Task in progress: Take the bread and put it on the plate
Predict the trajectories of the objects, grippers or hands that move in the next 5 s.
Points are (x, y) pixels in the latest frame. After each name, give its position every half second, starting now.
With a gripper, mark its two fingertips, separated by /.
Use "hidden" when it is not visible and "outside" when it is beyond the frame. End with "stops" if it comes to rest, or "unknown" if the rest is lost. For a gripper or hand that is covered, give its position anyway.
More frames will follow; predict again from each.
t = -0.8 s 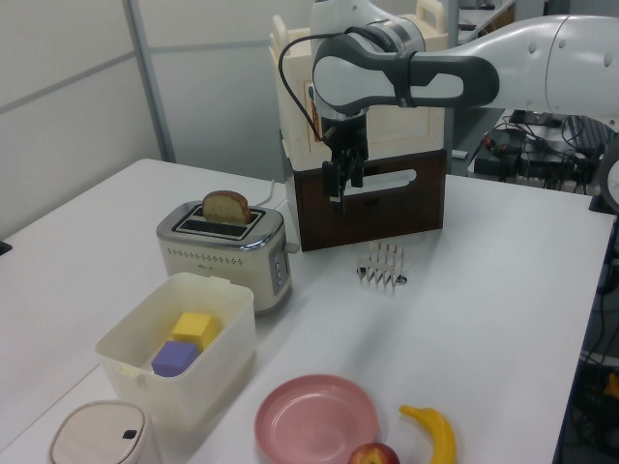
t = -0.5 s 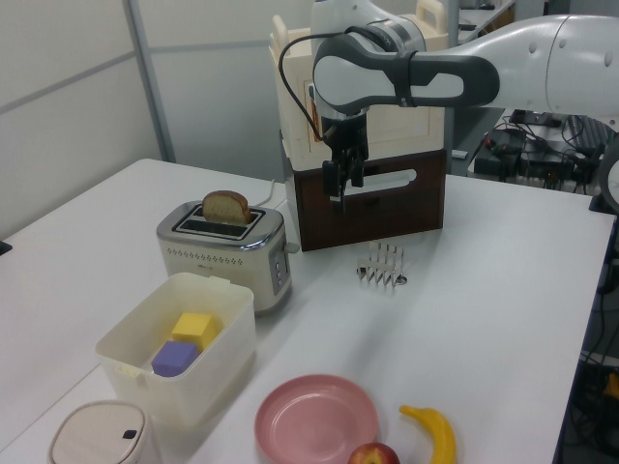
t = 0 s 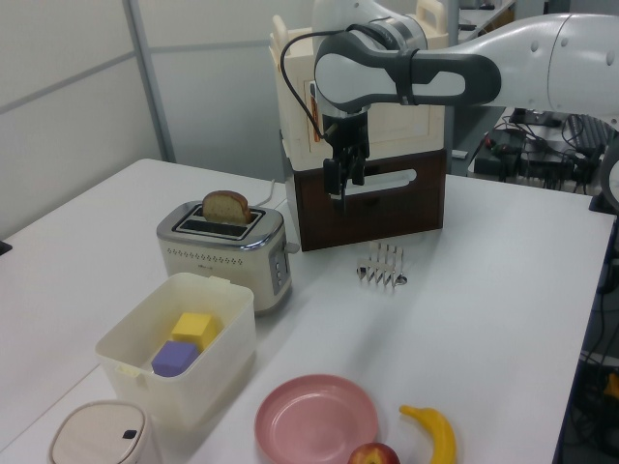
gripper: (357, 185)/(340, 208) (357, 185)/(340, 208) (357, 185)/(340, 208) (357, 185)/(339, 208) (337, 178)/(313, 200) (311, 177)/(283, 195) (284, 182)/(253, 193) (268, 183)/(236, 193) (263, 189)/(231, 199) (260, 197)/(231, 210) (244, 206)/(234, 211)

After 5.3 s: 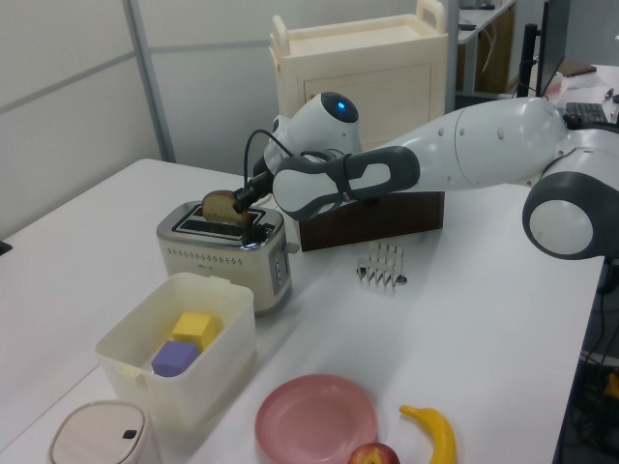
slice of bread: (227, 223) (225, 216) (218, 177) (225, 156) (278, 230) (304, 301) (316, 368) (320, 414) (313, 421) stops
gripper: (241, 207)/(237, 209) (239, 201)/(236, 202) (230, 150)/(227, 151) (238, 131)/(235, 131) (292, 198)/(290, 199) (301, 265)/(299, 266) (302, 325)/(300, 327) (304, 373)/(302, 376) (312, 340)/(301, 366) (325, 269)/(312, 295) (365, 207)/(347, 227)

